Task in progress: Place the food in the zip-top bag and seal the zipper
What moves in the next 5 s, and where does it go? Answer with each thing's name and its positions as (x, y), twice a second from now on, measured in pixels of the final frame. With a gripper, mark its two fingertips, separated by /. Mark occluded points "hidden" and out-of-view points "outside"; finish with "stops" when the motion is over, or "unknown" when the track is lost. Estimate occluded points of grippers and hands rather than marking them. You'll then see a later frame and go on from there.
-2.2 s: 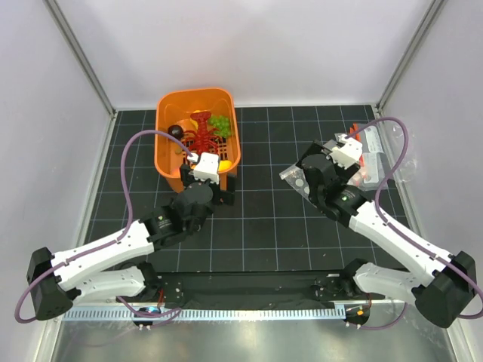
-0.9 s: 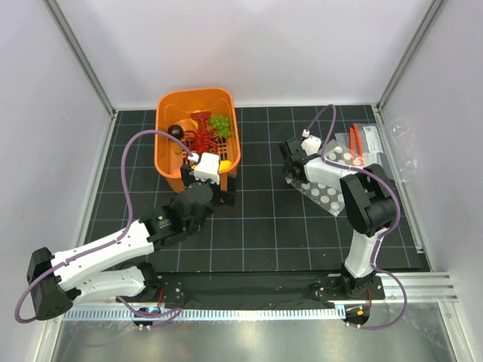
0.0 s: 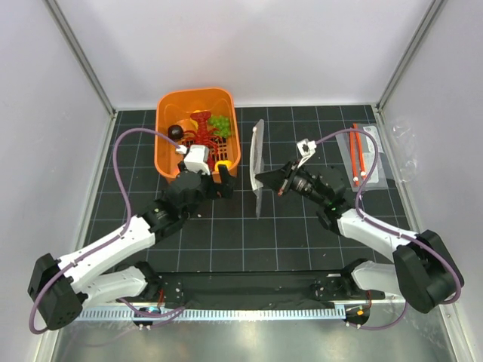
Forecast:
clear zip-top bag with white dots: (257, 166) (252, 181) (245, 192) (241, 195) (239, 195) (239, 195) (235, 189) (236, 196) (246, 204) (252, 209) (252, 210)
robot's left gripper: (209, 175)/(235, 177) (212, 175)/(233, 178) (219, 177)/(233, 170) (227, 178)/(236, 171) (228, 179)/(238, 171) (232, 183)/(239, 176) (229, 174)/(230, 174) (233, 176)/(234, 176) (231, 174)/(239, 177) (222, 172)/(237, 177) (225, 178)/(240, 184)
robot's right gripper: (257, 175)/(257, 175) (255, 177)/(255, 177) (245, 191)/(245, 191) (234, 203)/(234, 203) (232, 204)/(232, 204) (234, 202)/(234, 202) (233, 209)/(234, 197) (239, 191)/(248, 181) (250, 176)/(264, 172) (252, 173)/(272, 172) (282, 195)/(294, 199)

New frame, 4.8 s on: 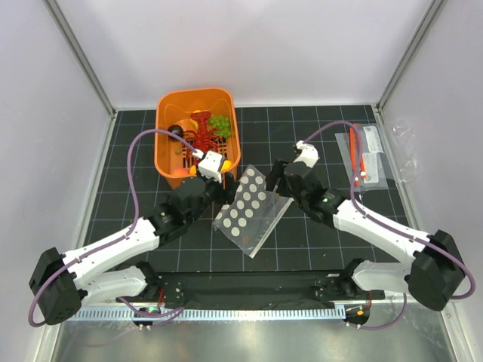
clear zip-top bag with white dots: (252, 210) (252, 210) (252, 210) (253, 202) (255, 198) (254, 198) (254, 199) (258, 192) (255, 190) (260, 188) (273, 173)
robot's left gripper: (223, 175)/(238, 181) (218, 174)/(235, 181) (215, 175)/(233, 182) (224, 180)/(238, 186) (247, 187)/(259, 196) (260, 196)/(270, 206) (264, 197)/(270, 202) (263, 197)/(263, 197) (256, 191)/(256, 191) (258, 192)/(258, 192) (252, 186)/(252, 186)
robot's right gripper: (268, 178)/(286, 182) (283, 211)/(294, 217) (274, 214)/(281, 220) (274, 202)/(274, 202) (277, 183)/(277, 183) (275, 187)/(275, 187) (273, 187)/(273, 187) (270, 182)/(275, 187) (267, 184)/(276, 189) (273, 190)/(276, 192) (300, 175)/(301, 175)

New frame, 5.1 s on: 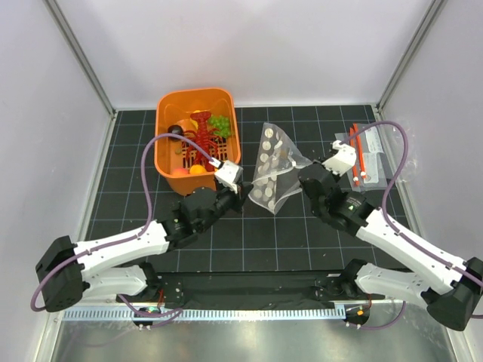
clear zip-top bag with white dots: (277, 169) (304, 178) (298, 179) (295, 178) (279, 167) (264, 156) (260, 155) (269, 158) (285, 164) (294, 169) (301, 174)
robot's left gripper: (252, 184)/(252, 184) (258, 186)/(272, 197) (282, 174)/(286, 177) (295, 166)/(295, 166) (278, 154)/(278, 154) (262, 145)/(262, 145) (262, 144)/(262, 144) (261, 150)/(261, 150) (261, 146)/(261, 146) (270, 154)/(270, 154) (261, 154)/(277, 157)
robot's right gripper: (311, 171)/(311, 171) (301, 173)/(301, 173) (296, 175)/(297, 176) (296, 180)/(310, 181) (308, 167)/(308, 167) (281, 168)/(296, 170) (269, 154)/(285, 155) (274, 158)/(280, 158) (307, 148)/(307, 148) (335, 159)/(335, 159) (326, 158)/(326, 158)

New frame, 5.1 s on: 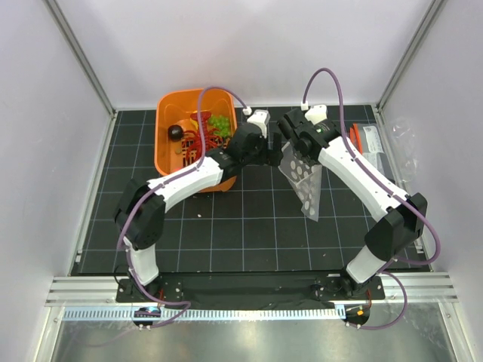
clear zip-top bag with white dots: (303, 176) (308, 177) (314, 179) (315, 179) (315, 179) (312, 177) (310, 175) (306, 171) (305, 170) (304, 169) (304, 166)
red toy lobster: (202, 142) (202, 142) (202, 142) (202, 141) (202, 137) (195, 123) (200, 135) (197, 98) (220, 129) (242, 161) (254, 176)
yellow-orange toy fruit: hidden hidden (198, 173) (197, 173) (193, 171) (181, 170) (193, 212) (224, 219) (230, 218) stops
toy peach: hidden hidden (180, 174) (179, 173) (176, 171) (175, 166) (177, 162) (178, 161) (178, 161) (178, 161) hidden
robot's left gripper: (259, 151)/(282, 155) (212, 125)/(236, 120) (191, 148)/(212, 139) (196, 153)/(214, 146) (198, 147)/(209, 145) (189, 127)/(202, 127) (200, 138)/(210, 136) (196, 101)/(207, 99) (227, 130)/(237, 129) (237, 165)/(249, 169) (248, 177)/(260, 183)
robot's right gripper: (324, 159)/(324, 159) (322, 159)/(322, 159) (319, 159)/(319, 159) (316, 161)/(316, 161) (314, 160)/(314, 160) (311, 159)/(311, 159) (310, 158)/(310, 158) (309, 154)/(309, 154) (306, 154)/(306, 154) (307, 150)/(307, 150) (306, 149)/(306, 149)

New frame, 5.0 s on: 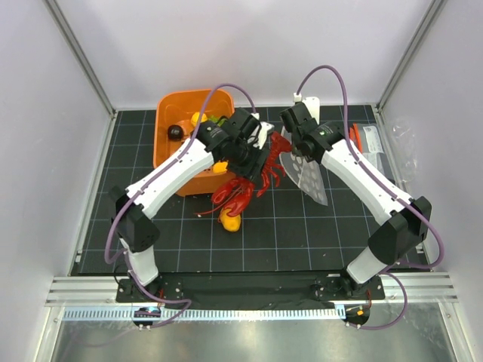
clear zip-top bag with white dots: (303, 166) (314, 174) (313, 189) (309, 202) (312, 195) (316, 195) (320, 197) (321, 197) (319, 200) stops
red toy lobster: (254, 176) (257, 183) (261, 189) (266, 193) (270, 194) (274, 197) (277, 199) (277, 200) (276, 204) stops
robot's left gripper: (247, 177)/(259, 183) (249, 185)/(261, 192) (253, 189)/(264, 195) (258, 194)/(270, 200) (263, 195)/(275, 199) (271, 199)/(283, 202) (275, 202)/(285, 205) (274, 201)/(288, 205) (270, 197)/(288, 203) (257, 190)/(273, 195) (246, 204)/(262, 210)
robot's right gripper: (306, 148)/(306, 148) (303, 154)/(304, 154) (293, 170)/(293, 170) (290, 180)/(290, 180) (285, 187)/(285, 187) (289, 184)/(289, 184) (287, 189)/(288, 189) (289, 192)/(289, 192) stops

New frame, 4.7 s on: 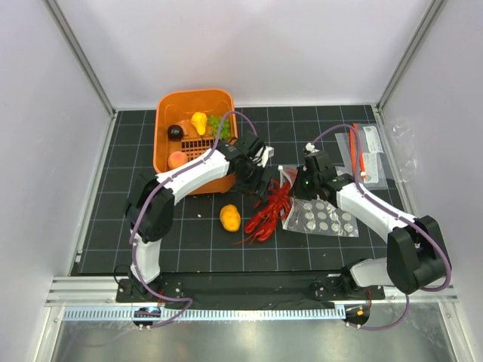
yellow-orange toy fruit: (230, 218) (229, 219) (231, 217) (231, 217) (232, 218) (233, 218) hidden hidden hidden (204, 170) hidden
robot's left gripper: (251, 196)/(266, 201) (239, 208)/(254, 220) (205, 184)/(232, 192) (207, 199)/(232, 200) (214, 214)/(238, 201) (221, 223)/(244, 211) (224, 222)/(241, 215) (227, 199)/(248, 196) (200, 159)/(219, 154) (200, 155)/(226, 149) (218, 185)/(235, 193)

